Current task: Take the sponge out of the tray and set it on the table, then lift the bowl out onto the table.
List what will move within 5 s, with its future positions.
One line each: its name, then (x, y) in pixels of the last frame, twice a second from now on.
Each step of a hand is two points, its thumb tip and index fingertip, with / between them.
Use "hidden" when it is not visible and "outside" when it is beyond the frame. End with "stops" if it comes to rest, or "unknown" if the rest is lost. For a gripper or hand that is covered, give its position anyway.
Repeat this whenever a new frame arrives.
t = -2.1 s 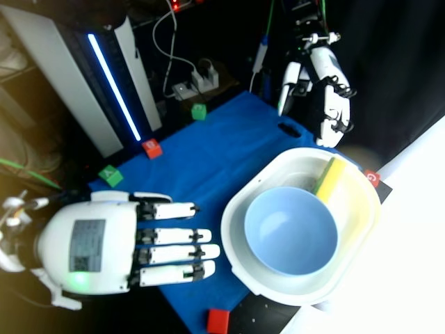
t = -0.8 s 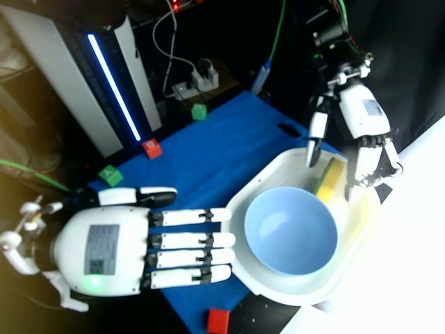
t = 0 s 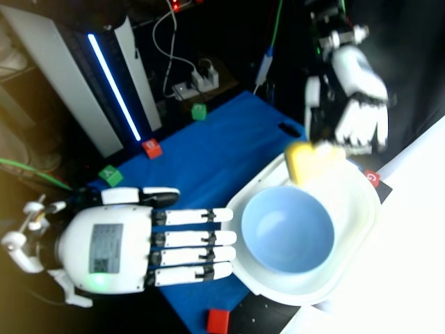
yellow sponge: (315, 161) (271, 126) (254, 123) stops
light blue bowl: (288, 229) (289, 230) (289, 230) (289, 230) (289, 230) (289, 230) (289, 230) (289, 230) (292, 221) (296, 217) (298, 216)
left robot hand: (179, 195)/(232, 214) (179, 191)/(231, 211) (180, 192)/(231, 210) (181, 194)/(230, 208) (182, 194)/(238, 210) (198, 203)/(269, 213) (220, 212)/(287, 217) (244, 216)/(300, 220) (258, 214)/(306, 222) (261, 212)/(302, 220) (262, 208)/(301, 216)
right robot hand: (312, 144)/(320, 148) (264, 105)/(268, 110) (245, 101)/(255, 115) (241, 100)/(264, 127) (251, 99)/(301, 122) (259, 102)/(326, 119) (258, 101)/(328, 117) (256, 101)/(325, 115) (257, 100)/(327, 113) (256, 102)/(323, 116) (254, 104)/(323, 120)

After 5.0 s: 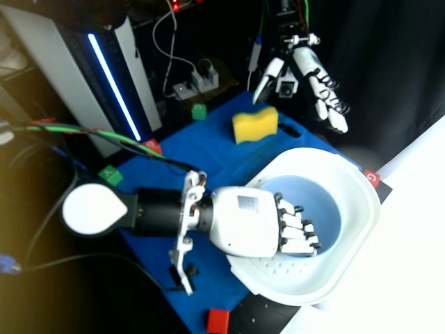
light blue bowl: (298, 216) (298, 216) (300, 217) (302, 223) (295, 234) (280, 220) (257, 194) (229, 182) (200, 169) (185, 164) (195, 157)
left robot hand: (262, 208)/(301, 216) (264, 205)/(302, 209) (266, 204)/(297, 207) (265, 206)/(286, 207) (259, 208)/(278, 208) (247, 201)/(265, 202) (222, 179)/(240, 180) (197, 167)/(213, 168) (173, 156)/(186, 156) (159, 145)/(196, 149) (155, 126)/(219, 136)

